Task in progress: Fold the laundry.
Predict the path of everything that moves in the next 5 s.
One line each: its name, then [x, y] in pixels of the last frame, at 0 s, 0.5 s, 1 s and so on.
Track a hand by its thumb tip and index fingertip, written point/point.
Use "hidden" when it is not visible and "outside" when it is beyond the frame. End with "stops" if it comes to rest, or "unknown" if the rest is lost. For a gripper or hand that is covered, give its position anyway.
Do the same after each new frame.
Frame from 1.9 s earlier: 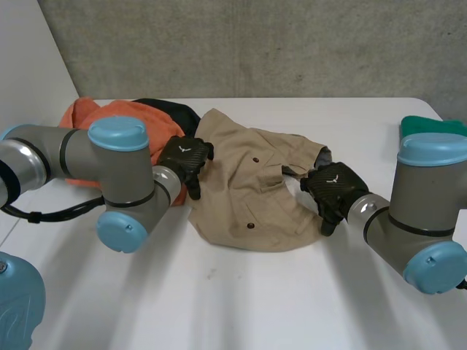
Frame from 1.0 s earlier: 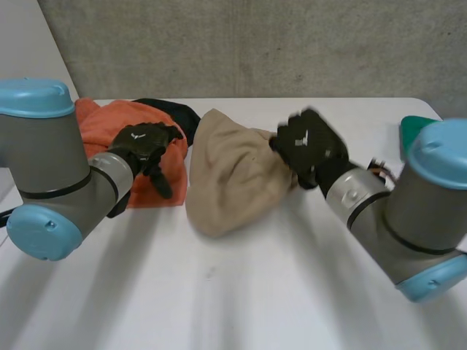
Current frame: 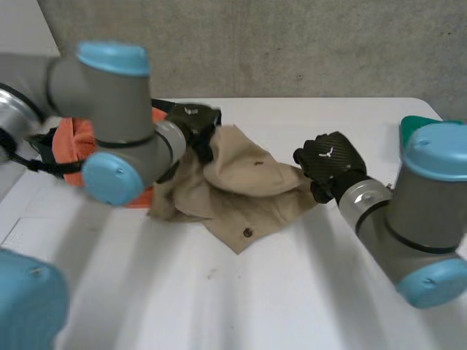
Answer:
khaki shorts: [233, 186] [217, 175] [248, 169] [232, 150] [234, 168] [239, 180] [239, 180] [238, 175] [236, 171] [236, 168] [240, 165]
left robot hand: [208, 159]/[217, 128] [155, 174]/[167, 117] [194, 187]/[196, 149] [176, 111]/[176, 77] [167, 97]/[169, 50] [157, 133]/[165, 77] [145, 241]/[161, 207] [143, 240]/[161, 207] [146, 242]/[163, 209] [156, 239]/[173, 206] [166, 210]/[178, 191]
right robot hand: [318, 198]/[299, 162] [311, 160]/[296, 122] [302, 121]/[282, 71] [350, 68]/[337, 33] [335, 89]/[331, 38] [316, 137]/[312, 74] [322, 250]/[306, 220] [313, 244]/[293, 211] [306, 213]/[288, 181] [306, 200]/[289, 170] [311, 196]/[294, 166]

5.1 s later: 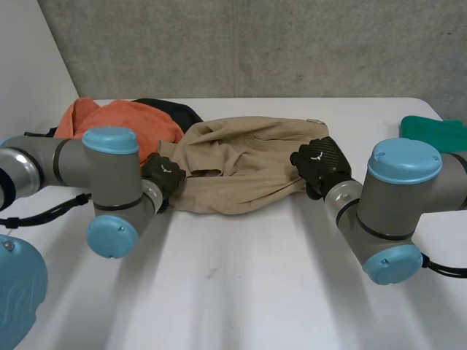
khaki shorts: [241, 164] [244, 108] [271, 120] [263, 36] [264, 182] [270, 252] [271, 244] [271, 236] [270, 232] [262, 230] [257, 224]
left robot hand: [168, 204]/[179, 188] [128, 67]/[139, 47] [161, 18]/[170, 9] outside [187, 234]/[207, 214] [173, 341]/[233, 276] [194, 279]/[240, 232] [215, 216]/[246, 188] [220, 177]/[239, 162] [166, 209]/[197, 169] [183, 274]/[207, 216]
right robot hand: [312, 195]/[295, 165] [381, 96]/[365, 64] [381, 67]/[370, 36] outside [356, 214]/[336, 193] [398, 279]/[358, 255] [396, 269]/[360, 245] [395, 259]/[362, 234] [391, 254]/[359, 227] [373, 253]/[340, 225] [343, 216]/[325, 194]

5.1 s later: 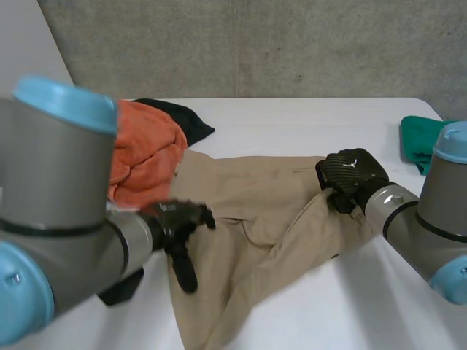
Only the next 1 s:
khaki shorts: [257, 222] [252, 226] [266, 252]
left robot hand: [190, 289]/[212, 227] [225, 347]/[244, 284] [186, 349]/[228, 306]
right robot hand: [337, 206]/[323, 186] [347, 202]/[335, 181] [409, 314]/[364, 288]

